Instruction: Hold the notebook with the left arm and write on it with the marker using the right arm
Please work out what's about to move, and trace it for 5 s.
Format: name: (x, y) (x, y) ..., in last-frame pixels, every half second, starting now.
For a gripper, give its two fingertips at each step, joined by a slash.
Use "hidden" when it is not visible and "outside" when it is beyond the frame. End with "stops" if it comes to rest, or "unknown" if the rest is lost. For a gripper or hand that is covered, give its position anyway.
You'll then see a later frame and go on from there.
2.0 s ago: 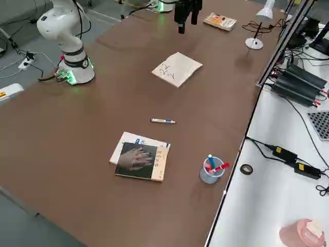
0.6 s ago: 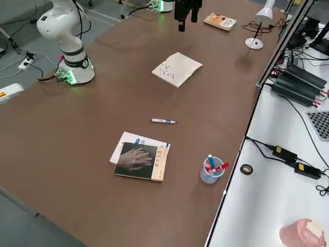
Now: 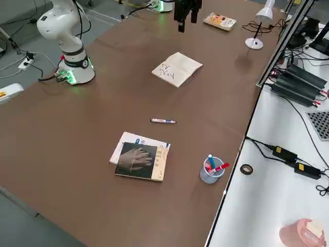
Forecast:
robot's left gripper: outside outside outside (194, 16)/(198, 11) (195, 28)/(199, 22) (195, 37)/(199, 31) (193, 44)/(197, 37) (192, 48)/(196, 42) (190, 54)/(195, 48) (192, 58)/(196, 52) (195, 60)/(199, 54)

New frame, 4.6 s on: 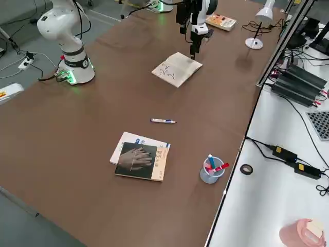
robot's left gripper: (193, 58)/(197, 52) (195, 61)/(199, 55) (196, 63)/(199, 57) (196, 64)/(200, 57) stops
robot's right gripper: (183, 33)/(194, 24) (183, 33)/(194, 24) (183, 33)/(194, 24) (183, 33)/(194, 24) (183, 33)/(194, 24) (183, 33)/(194, 24) (184, 34)/(194, 24) (181, 46)/(189, 36) (179, 68)/(182, 55) (177, 91)/(176, 77) (170, 109)/(170, 96)

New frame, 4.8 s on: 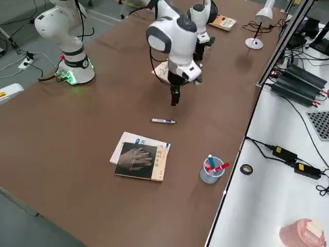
robot's right gripper: (173, 105)/(172, 91) (167, 115)/(166, 101) (162, 120)/(162, 107) (163, 122)/(162, 109) (162, 126)/(160, 113) (161, 127)/(159, 114) (160, 127)/(159, 115) (160, 128)/(158, 116) (160, 128)/(159, 117) (160, 125)/(160, 122) (160, 125)/(160, 122)

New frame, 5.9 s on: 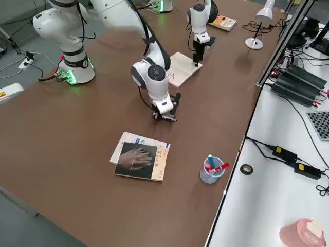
white and blue marker: (164, 117) (170, 104) (175, 92) (177, 84) hidden hidden hidden hidden hidden hidden hidden
robot's right gripper: (160, 118)/(161, 115) (165, 104)/(167, 102) (173, 89)/(175, 87) (177, 79)/(180, 77) (181, 69)/(183, 68) (183, 57)/(186, 57) (184, 51)/(186, 51) (179, 47)/(182, 47) (175, 48)/(178, 47) (175, 45)/(178, 45) (172, 49)/(175, 48)

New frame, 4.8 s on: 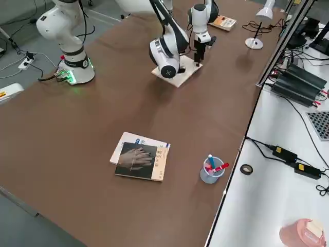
robot's right gripper: (174, 47)/(176, 47) (170, 52)/(173, 52) (168, 55)/(171, 54) (167, 55)/(170, 55) stops

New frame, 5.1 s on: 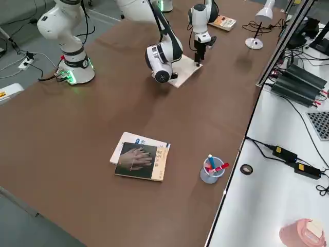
robot's right gripper: (165, 56)/(167, 55) (165, 56)/(167, 55) (165, 56)/(168, 55) (166, 56)/(169, 55) (167, 56)/(170, 56) (168, 57)/(171, 57) (170, 58)/(172, 57) (170, 59)/(173, 58) (170, 60)/(173, 59) (170, 61)/(172, 61) (170, 62)/(172, 62)

